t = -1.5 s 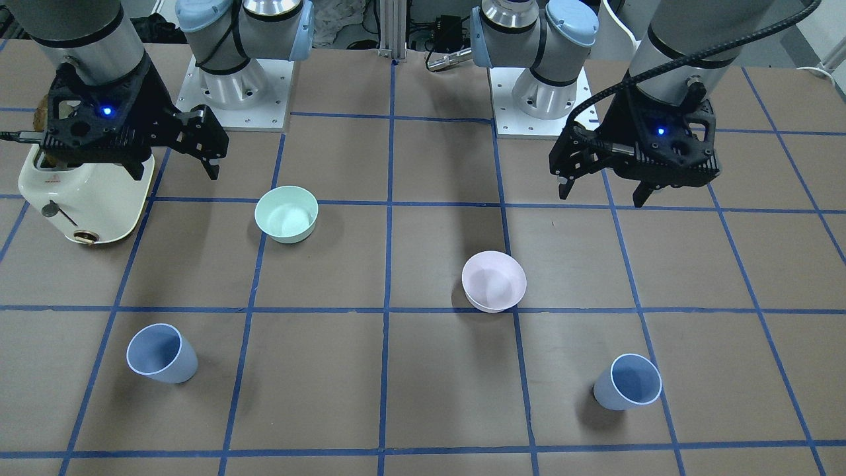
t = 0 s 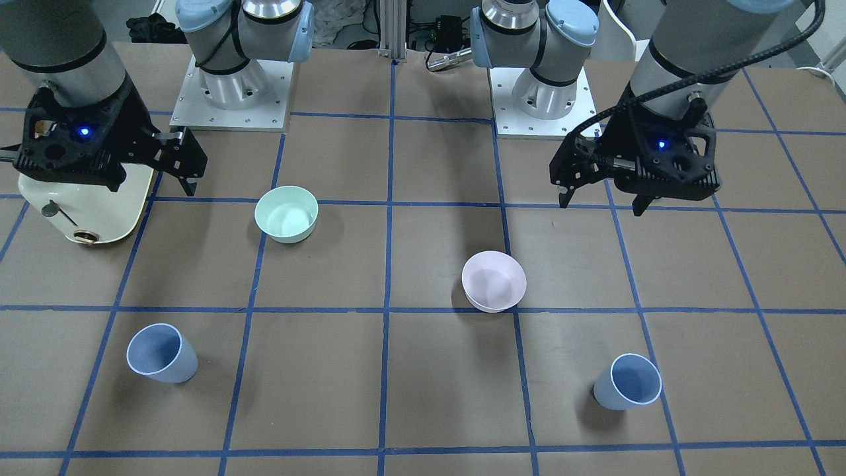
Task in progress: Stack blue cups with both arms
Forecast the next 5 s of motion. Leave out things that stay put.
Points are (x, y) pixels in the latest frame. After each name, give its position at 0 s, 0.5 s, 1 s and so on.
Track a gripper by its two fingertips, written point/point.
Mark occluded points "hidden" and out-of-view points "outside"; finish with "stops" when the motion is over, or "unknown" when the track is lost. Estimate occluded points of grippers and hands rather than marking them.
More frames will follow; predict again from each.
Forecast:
blue cup: (161, 353) (161, 353) (161, 353) (160, 352) (153, 347) (145, 341) (142, 335) (159, 333) (204, 321) (283, 297) (362, 273)
blue cup: (628, 382) (628, 382) (628, 382) (621, 380) (552, 363) (484, 346) (424, 329) (401, 313) (389, 304) stops
robot's left gripper: (630, 213)/(563, 206) (620, 318)/(558, 308) (638, 371)/(581, 362) (619, 376)/(595, 372) (607, 375)/(605, 375) (499, 353)/(497, 353) (392, 311)/(389, 311) (378, 292)/(371, 291) (412, 260)/(364, 252) (499, 208)/(436, 197) (559, 195)/(495, 182)
robot's right gripper: (190, 192)/(120, 188) (138, 252)/(71, 243) (130, 323)/(66, 318) (150, 342)/(90, 340) (157, 347)/(118, 346) (134, 346)/(130, 346) (117, 335)/(113, 335) (135, 333)/(131, 332) (166, 327)/(162, 327) (285, 290)/(282, 289) (361, 260)/(358, 259)

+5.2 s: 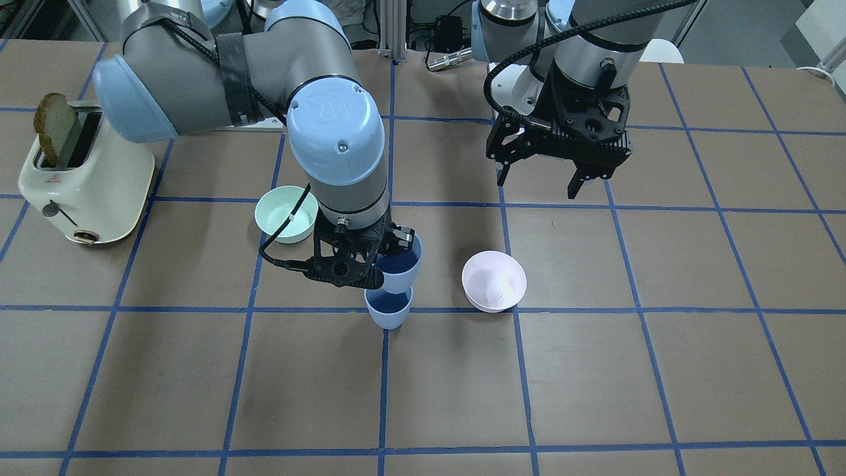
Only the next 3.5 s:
blue cup: (398, 262) (398, 262) (397, 264) (392, 273) (387, 281) stops
robot's right gripper: (372, 255)/(368, 255) (375, 253)/(372, 252) (374, 258)/(371, 258) (372, 261)/(368, 261) (370, 269)/(334, 262) (271, 260)/(205, 250) (209, 220)/(141, 212) (218, 199)/(151, 194)

